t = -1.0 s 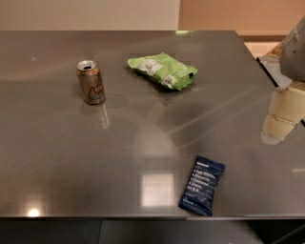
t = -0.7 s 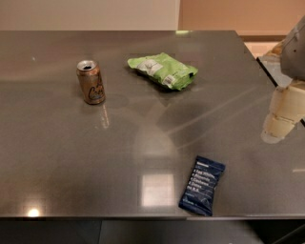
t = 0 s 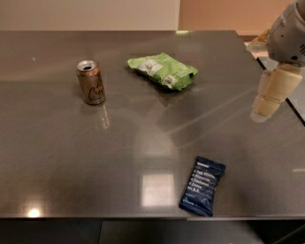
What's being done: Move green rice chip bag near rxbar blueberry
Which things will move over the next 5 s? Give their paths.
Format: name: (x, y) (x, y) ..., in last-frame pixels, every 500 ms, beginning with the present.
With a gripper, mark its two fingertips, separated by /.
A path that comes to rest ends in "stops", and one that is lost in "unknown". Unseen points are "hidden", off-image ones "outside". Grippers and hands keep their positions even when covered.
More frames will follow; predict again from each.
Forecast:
green rice chip bag: (163, 71) (163, 71) (163, 71) (163, 71) (163, 71) (163, 71) (163, 68) (165, 67) (173, 71) (188, 78) (202, 88)
robot gripper: (257, 119)/(248, 48) (227, 105)/(220, 46) (199, 101)/(198, 48) (180, 98)/(183, 50) (169, 96)/(174, 52) (167, 93)/(173, 56) (168, 86)/(173, 59) (172, 79)/(176, 61) (182, 78)/(183, 63) (200, 83)/(199, 68) (216, 91)/(213, 75)

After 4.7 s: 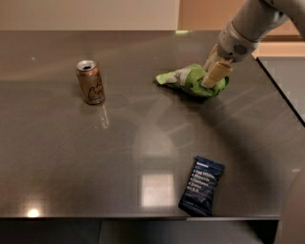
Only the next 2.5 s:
green rice chip bag: (193, 81) (207, 91) (217, 105) (223, 120) (222, 132) (221, 139)
robot gripper: (205, 85)/(204, 70) (221, 93)/(218, 77) (233, 106)/(228, 89) (242, 121)/(235, 103) (243, 134)/(233, 107) (243, 142)/(228, 105)

